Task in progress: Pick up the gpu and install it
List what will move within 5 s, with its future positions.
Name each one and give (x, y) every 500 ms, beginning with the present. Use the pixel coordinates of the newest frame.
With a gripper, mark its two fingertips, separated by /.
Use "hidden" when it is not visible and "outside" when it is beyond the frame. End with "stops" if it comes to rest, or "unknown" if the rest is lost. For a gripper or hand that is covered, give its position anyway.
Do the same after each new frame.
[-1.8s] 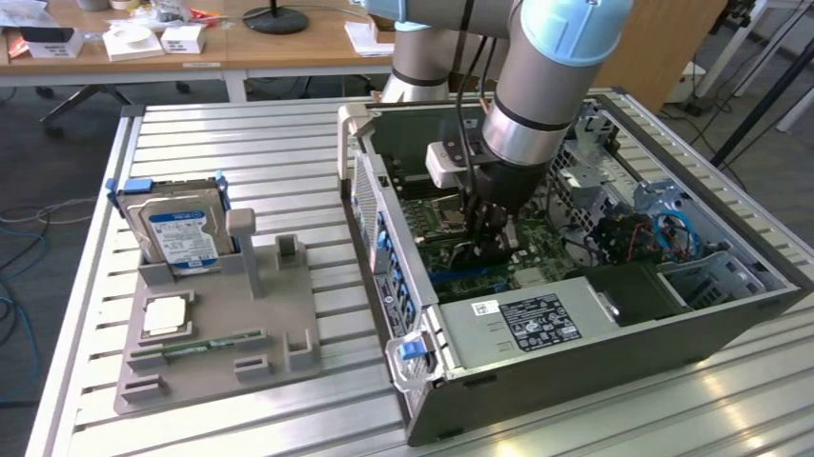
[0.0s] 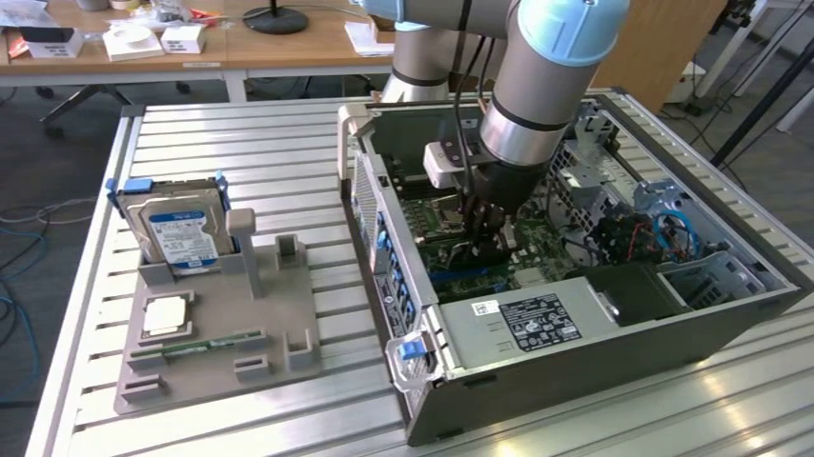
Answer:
gripper: (468, 249)/(473, 259) (468, 250)/(473, 260) (468, 250)/(473, 260) (467, 250)/(472, 260) (467, 250)/(472, 260) (467, 249)/(472, 260) (466, 245)/(474, 264) (466, 245)/(474, 263) (467, 242)/(475, 261) (468, 238)/(477, 256) (470, 231)/(479, 250)

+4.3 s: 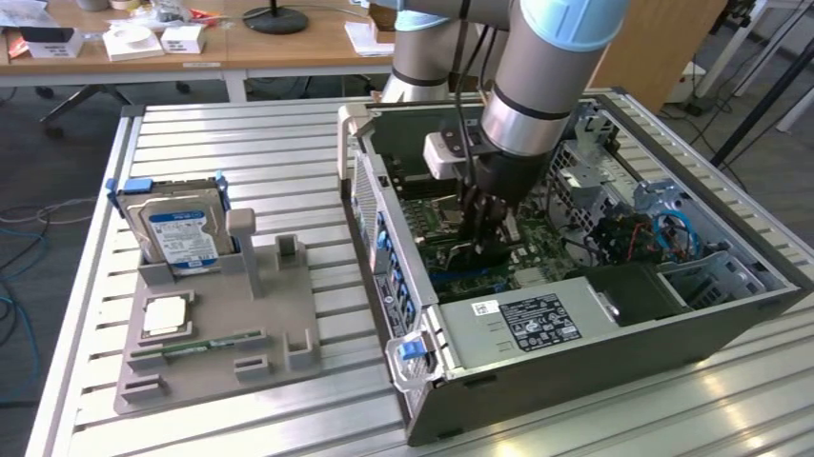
gripper: (467, 240)/(476, 258) (469, 234)/(478, 252) (471, 227)/(480, 245) (474, 218)/(484, 236) (477, 210)/(487, 228) (479, 205)/(489, 224) (480, 201)/(490, 220) stops

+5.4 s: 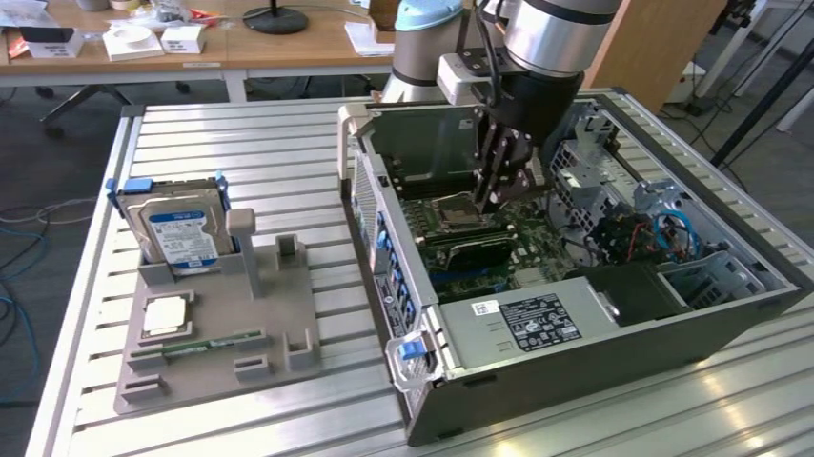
gripper: (481, 198)/(491, 215) (485, 205)/(487, 208) (486, 206)/(486, 207) (486, 207)/(486, 207) (484, 212)/(484, 212) (483, 218)/(483, 218) (481, 223)/(481, 223) stops

